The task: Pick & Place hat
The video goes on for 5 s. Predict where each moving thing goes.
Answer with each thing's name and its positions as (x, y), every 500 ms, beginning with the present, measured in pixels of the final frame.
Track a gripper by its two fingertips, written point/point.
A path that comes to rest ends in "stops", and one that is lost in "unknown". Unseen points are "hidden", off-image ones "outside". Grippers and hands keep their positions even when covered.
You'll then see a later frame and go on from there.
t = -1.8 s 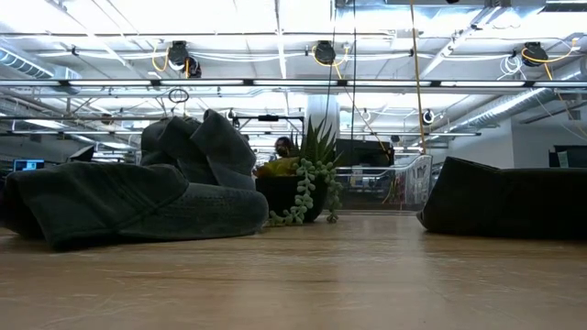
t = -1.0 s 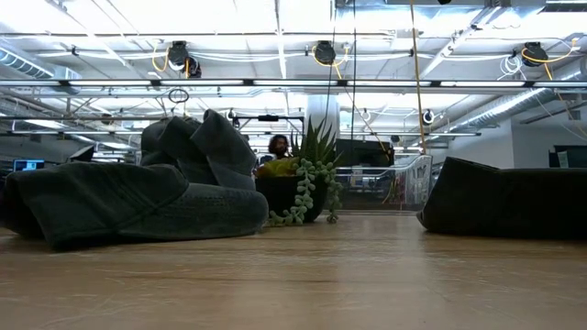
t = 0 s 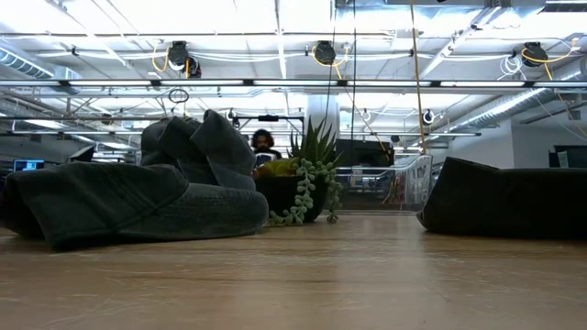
gray baseball cap: (136, 205) (136, 205) (137, 207) (138, 208) (154, 130) (182, 61) (275, 12) (313, 9) (320, 10) (323, 14) (344, 13)
robot's left gripper: outside (79, 85)/outside (90, 181)/(3, 199) (72, 198)/(63, 200) (141, 60)/(141, 60) outside outside outside outside outside outside

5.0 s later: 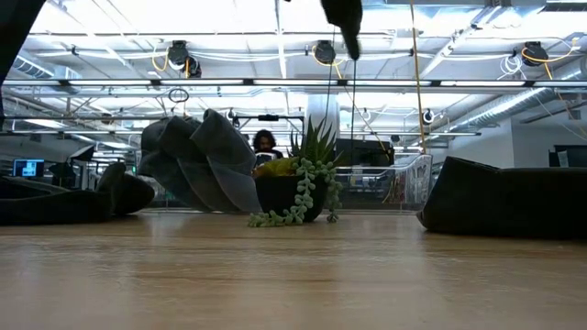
gray baseball cap: (344, 13) (338, 13) (342, 13) (363, 12) (384, 12) (405, 11) (406, 20) (408, 29) (403, 65) (399, 98) (399, 117)
robot's right gripper: outside outside outside outside outside outside outside outside (390, 10)/(390, 11) (388, 50)/(389, 52) (388, 67)/(388, 68)

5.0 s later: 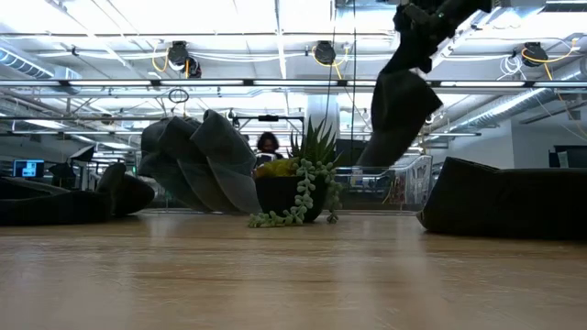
gray baseball cap: (399, 117) (398, 139) (393, 133) (398, 144) (402, 156) (402, 162) stops
robot's right gripper: (388, 67)/(388, 68) (386, 89)/(387, 90) (379, 83)/(380, 84) (389, 93)/(390, 94) (401, 118)/(404, 120) (401, 87)/(408, 95) (406, 48)/(416, 62) (417, 19)/(420, 33) outside/(439, 35) outside outside

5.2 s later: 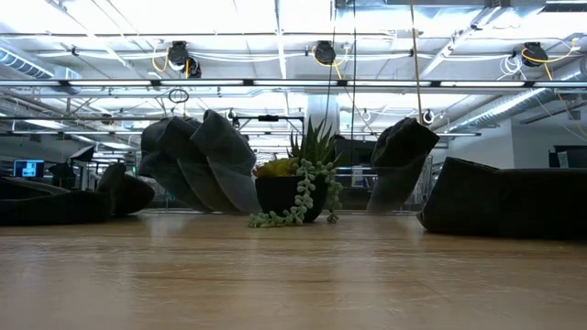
dark olive baseball cap: (512, 200) (512, 200) (512, 200) (501, 177) (469, 110) (404, 48) (350, 19) (336, 12) (327, 7) hidden hidden
robot's left gripper: outside outside (194, 0)/outside (194, 0)/outside (194, 0)/outside outside outside outside outside outside outside
robot's right gripper: outside outside outside outside (516, 72)/(516, 72) (424, 40)/(424, 40) outside outside outside outside outside

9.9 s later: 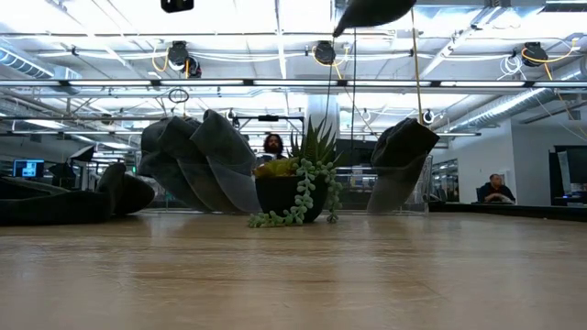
dark olive baseball cap: (376, 6) (367, 24) (372, 88) (372, 117) (370, 138) (369, 156) (372, 162) stops
robot's right gripper: outside outside (363, 38)/(364, 39) (354, 78)/(355, 78) (353, 85)/(354, 85) (364, 114)/(365, 115) (384, 117)/(385, 117) (373, 107)/(384, 110) (341, 50)/(352, 63) (330, 11)/(334, 32) outside/(330, 1)

